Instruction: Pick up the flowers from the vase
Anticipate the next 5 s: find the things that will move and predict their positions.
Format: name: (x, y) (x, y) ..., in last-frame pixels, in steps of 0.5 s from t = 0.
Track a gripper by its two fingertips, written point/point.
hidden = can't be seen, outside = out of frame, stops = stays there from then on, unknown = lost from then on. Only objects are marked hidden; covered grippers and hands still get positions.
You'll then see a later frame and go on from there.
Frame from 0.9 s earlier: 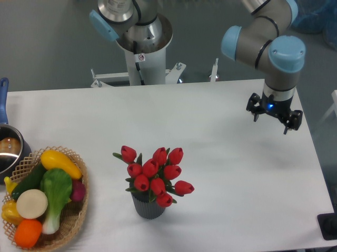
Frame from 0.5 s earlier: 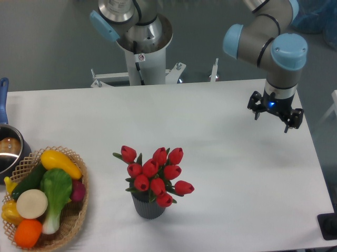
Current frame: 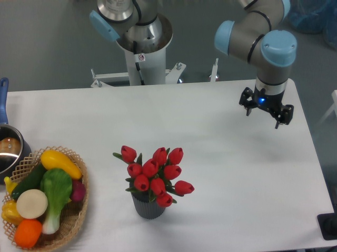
red tulip bouquet: (154, 178) (154, 178) (154, 178) (154, 178) (154, 178) (154, 178) (154, 178) (152, 179) (149, 178) stops
gripper: (275, 126)/(249, 114) (258, 116)/(233, 104) (236, 132)/(211, 119) (229, 144)/(204, 129) (220, 158)/(191, 142) (196, 171)/(169, 152) (181, 176)/(155, 156) (172, 183)/(147, 161) (156, 181)/(145, 170) (151, 174)/(151, 174) (152, 174)/(152, 174)

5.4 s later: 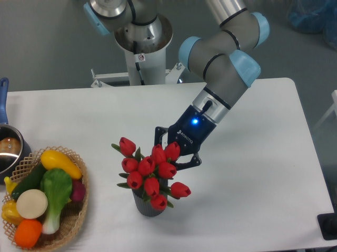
red tulip bouquet: (151, 175) (157, 173) (161, 167) (165, 159) (172, 146) (184, 135) (201, 127) (219, 121) (268, 121) (299, 125) (294, 132)
gripper: (155, 175)/(155, 175) (159, 173)/(159, 173) (164, 168)/(164, 168) (164, 160)/(164, 160) (168, 150)/(168, 150) (180, 140)/(180, 140) (201, 130)/(201, 130) (216, 129)/(216, 129) (273, 128)/(273, 128) (310, 130)/(310, 130) (308, 129)/(308, 129)

